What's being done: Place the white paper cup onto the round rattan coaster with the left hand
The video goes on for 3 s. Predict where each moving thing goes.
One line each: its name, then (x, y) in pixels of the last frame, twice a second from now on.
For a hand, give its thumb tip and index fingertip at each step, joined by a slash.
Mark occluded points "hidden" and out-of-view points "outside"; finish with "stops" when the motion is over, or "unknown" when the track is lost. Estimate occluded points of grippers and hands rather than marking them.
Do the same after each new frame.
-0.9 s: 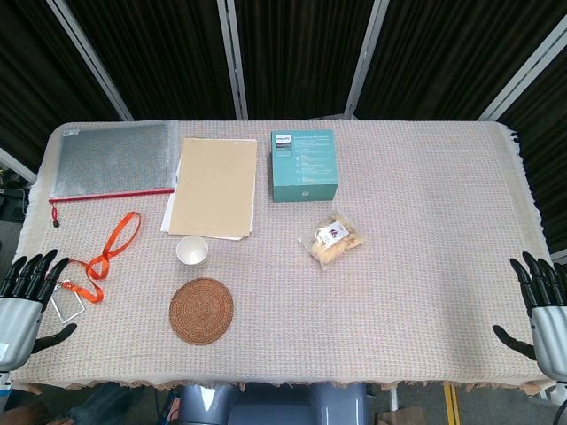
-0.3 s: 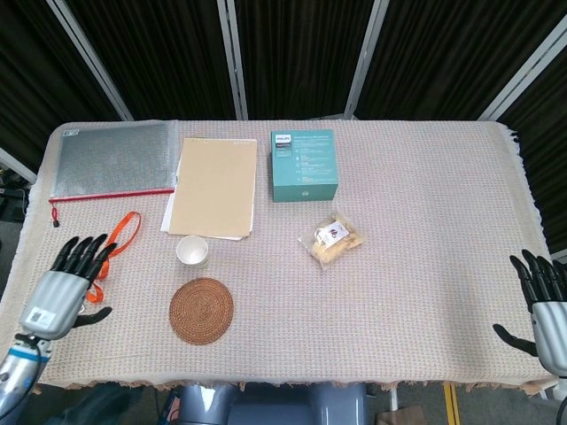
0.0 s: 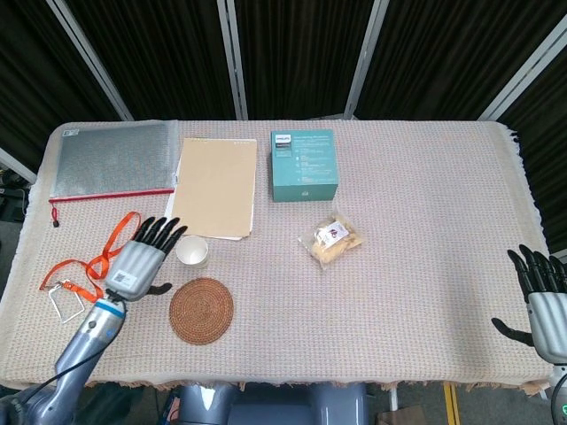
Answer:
white paper cup: (192, 252) (192, 252) (194, 252) (198, 260) (196, 296) (194, 308) (190, 308)
left robot hand: (171, 285)/(187, 227) (198, 273)/(214, 228) (202, 266)/(211, 238) (202, 274)/(211, 246) (198, 310)/(211, 282) (193, 325)/(217, 280) (162, 311)/(178, 252)
right robot hand: (493, 319)/(509, 251) (505, 317)/(524, 250) (504, 316)/(523, 250) (502, 317)/(521, 249) stops

